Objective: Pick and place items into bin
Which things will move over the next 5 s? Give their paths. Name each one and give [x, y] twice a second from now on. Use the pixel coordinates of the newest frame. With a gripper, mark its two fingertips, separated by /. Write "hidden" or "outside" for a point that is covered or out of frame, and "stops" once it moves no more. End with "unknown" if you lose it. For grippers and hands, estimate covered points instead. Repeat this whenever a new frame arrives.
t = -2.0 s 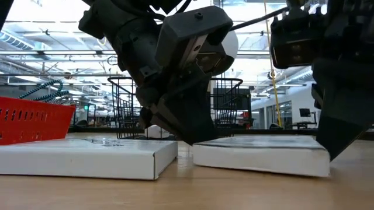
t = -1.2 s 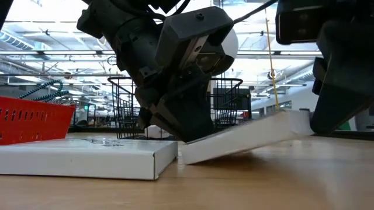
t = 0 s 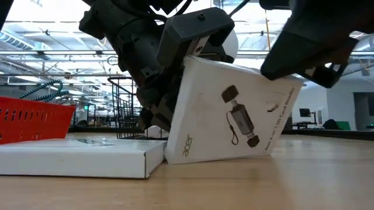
white Acer card reader box: [231, 111] [221, 111] [237, 111] [229, 111] [224, 111] [225, 111] stops
robot's left gripper: [221, 153]/[222, 152] [224, 149]/[225, 148] [217, 153]/[218, 153] [218, 152]/[219, 152] [217, 152]/[219, 152] [217, 153]/[219, 152] [210, 159]/[210, 158] [186, 155]/[187, 155] [178, 88]/[179, 87] outside outside
robot's right gripper: [249, 92]/[249, 92] [233, 88]/[233, 88] [231, 102]/[231, 102] [232, 101]/[232, 101] [237, 100]/[237, 100] [238, 100]/[238, 100] [254, 84]/[254, 84] [267, 86]/[267, 86] outside/[255, 18] [255, 30]/[226, 42] [246, 69]/[219, 71]

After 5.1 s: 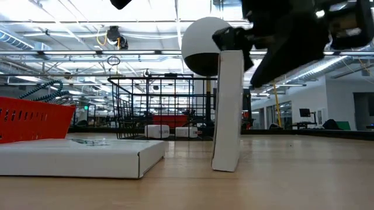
white Acer card reader box: [74, 155] [64, 154] [55, 153] [51, 153] stops
robot's left gripper: outside outside outside outside outside outside outside outside outside outside [117, 76]/[116, 74]
robot's right gripper: [247, 83]/[219, 83] [238, 76]/[233, 77] outside outside outside outside outside outside outside outside outside

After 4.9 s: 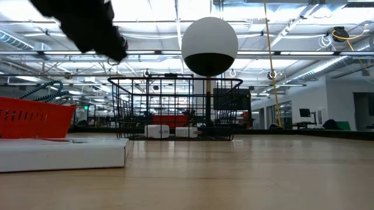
white Acer card reader box: [51, 153] [51, 153] [53, 153] [87, 153] [120, 153] [133, 153] [133, 153] [133, 153] [133, 153] [170, 153] [198, 153]
robot's left gripper: [124, 58]/[123, 56] [94, 99]/[93, 97] [90, 143]/[89, 141] [182, 134]/[184, 133] [162, 137]/[163, 135] [93, 123]/[92, 121] [51, 153]/[50, 152] [74, 108]/[74, 105] [64, 124]/[61, 123] [88, 165]/[87, 164] [120, 151]/[120, 149]
robot's right gripper: outside outside [252, 29]/[252, 29] [277, 55]/[277, 56] [293, 86]/[293, 86] [262, 101]/[262, 101] [239, 133]/[239, 133] [235, 130]/[235, 130] [235, 128]/[235, 128] [246, 136]/[246, 136] [252, 144]/[252, 144]

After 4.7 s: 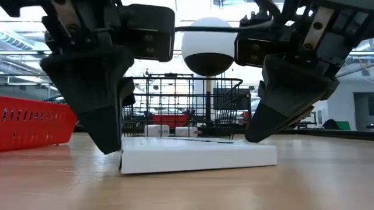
white Acer card reader box: [195, 153] [201, 154] [193, 149] [180, 141] [167, 114] [165, 98] [170, 92] [175, 86] [185, 87] [197, 90] [209, 93]
robot's left gripper: [115, 152]/[114, 151] [120, 151]/[119, 150] [117, 166]/[117, 165] [115, 167]/[114, 166] [116, 167]/[116, 167] [155, 154]/[155, 153] [164, 150]/[165, 149] [166, 149]/[167, 148] [181, 122]/[182, 121] [176, 123]/[176, 121] [164, 120]/[165, 118]
robot's right gripper: [248, 138]/[248, 138] [257, 151]/[257, 151] [236, 132]/[236, 132] [223, 115]/[223, 115] [221, 109]/[221, 109] [206, 55]/[206, 55] [204, 55]/[204, 55] [201, 57]/[201, 57] [207, 81]/[207, 81] [206, 76]/[206, 76] [221, 65]/[221, 65]

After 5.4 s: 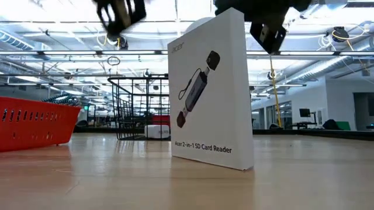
white Acer card reader box: [209, 93] [209, 93] [209, 93] [219, 90] [247, 79] hidden hidden hidden hidden hidden hidden
robot's left gripper: [155, 2]/outside outside outside outside outside outside outside outside outside outside outside
robot's right gripper: [215, 5]/[215, 11] outside outside/[218, 14] [198, 36]/[210, 54] outside outside outside outside outside outside outside

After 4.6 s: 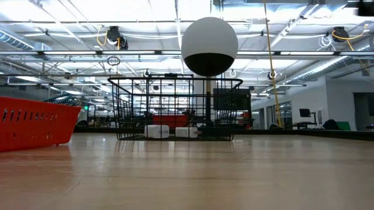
robot's left gripper: outside outside [102, 15]/[101, 13] [82, 13]/[80, 12] [76, 33]/[74, 32] [71, 43]/[69, 43] [71, 47]/[70, 46] stops
robot's right gripper: outside outside [275, 22]/[267, 34] [287, 20]/[280, 30] [298, 26]/[290, 35] [297, 55]/[289, 62] [296, 60]/[288, 67] stops

